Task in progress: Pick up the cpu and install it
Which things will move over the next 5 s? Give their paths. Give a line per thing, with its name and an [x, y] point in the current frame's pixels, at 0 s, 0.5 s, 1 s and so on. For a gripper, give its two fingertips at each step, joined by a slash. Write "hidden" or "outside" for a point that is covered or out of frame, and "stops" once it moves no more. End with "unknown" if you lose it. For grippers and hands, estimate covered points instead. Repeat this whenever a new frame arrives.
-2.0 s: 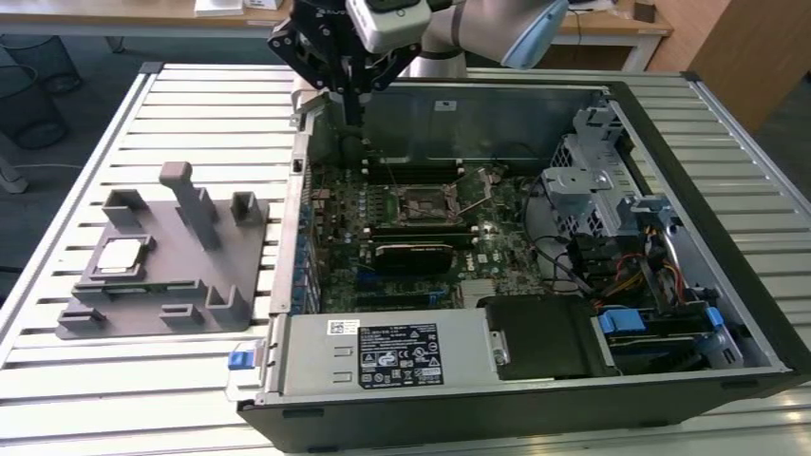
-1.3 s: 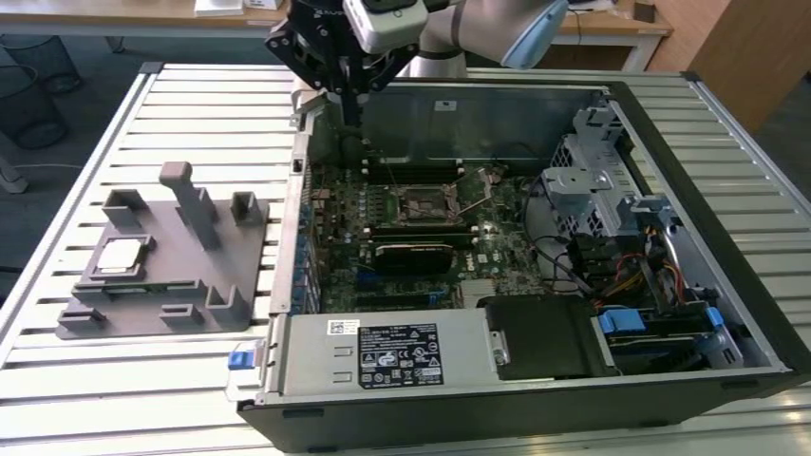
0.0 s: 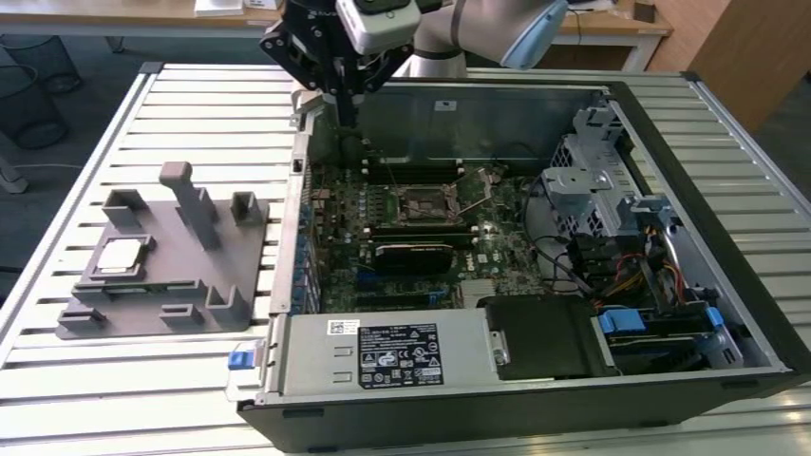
gripper: [349, 131]/[348, 131] [347, 132]/[346, 132] [346, 132]/[345, 132] [344, 132]/[343, 132] [342, 133]/[341, 132] [340, 133]/[339, 133] [338, 133]/[337, 133] [336, 133]/[335, 133] stops

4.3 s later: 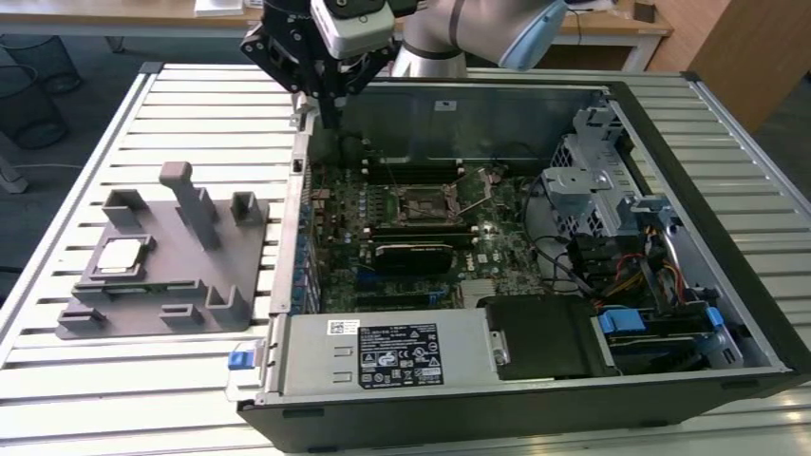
gripper: [333, 134]/[332, 134] [331, 134]/[330, 134] [329, 134]/[328, 134] [327, 135]/[326, 135] [326, 135]/[325, 135] [324, 135]/[323, 135] [321, 136]/[321, 136] [320, 136]/[319, 136] stops

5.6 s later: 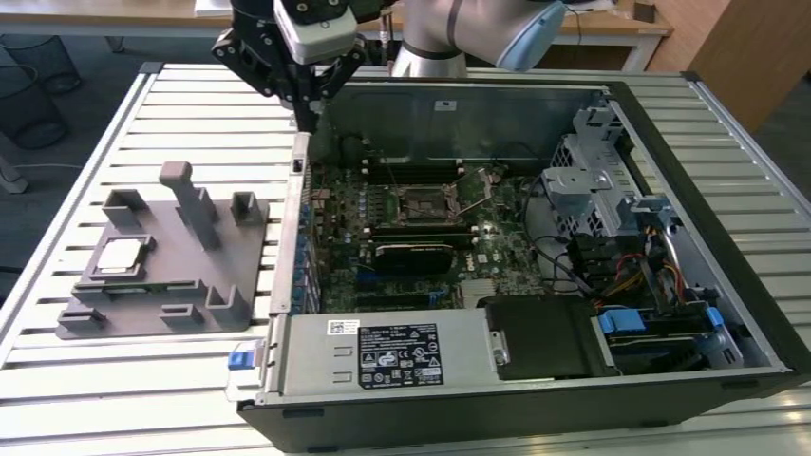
gripper: [311, 137]/[310, 137] [306, 138]/[305, 138] [301, 138]/[300, 138] [296, 139]/[295, 139] [292, 140]/[291, 140] [285, 141]/[284, 140] [276, 141]/[275, 141] [270, 142]/[269, 142] [266, 143]/[265, 143] [262, 143]/[261, 143] [258, 144]/[257, 144]

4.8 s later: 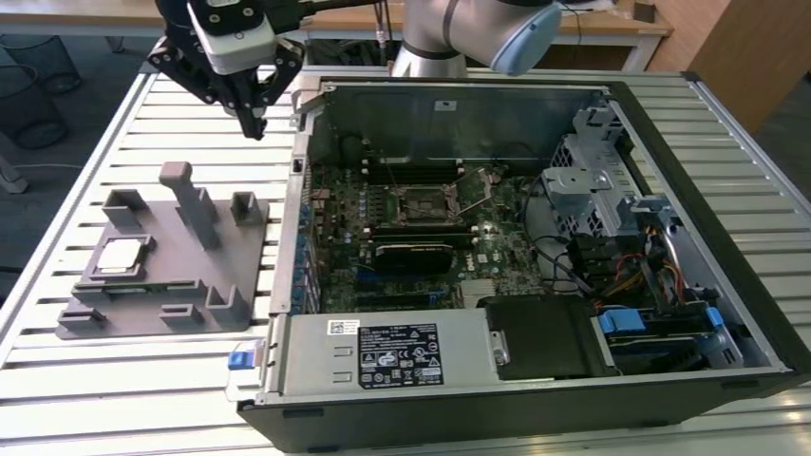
gripper: [259, 144]/[258, 144] [255, 144]/[254, 144] [251, 145]/[250, 145] [247, 146]/[246, 146] [243, 146]/[242, 146] [239, 147]/[238, 147] [236, 148]/[235, 148] [232, 149]/[231, 149] [229, 149]/[228, 149] [225, 150]/[224, 150] [222, 151]/[221, 151]

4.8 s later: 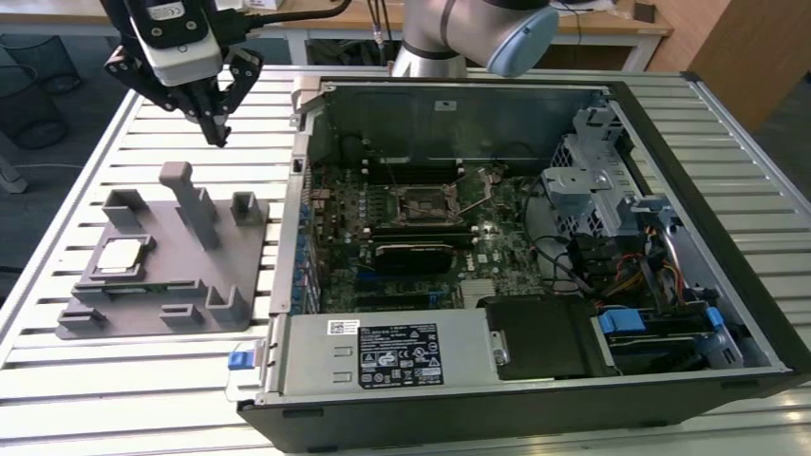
gripper: [223, 150]/[222, 150] [220, 151]/[219, 151] [216, 152]/[215, 152] [212, 152]/[211, 152] [209, 153]/[208, 153] [205, 154]/[204, 154] [202, 154]/[201, 154] [199, 155]/[198, 155] [195, 156]/[194, 156] [192, 156]/[191, 156] [188, 157]/[187, 157]

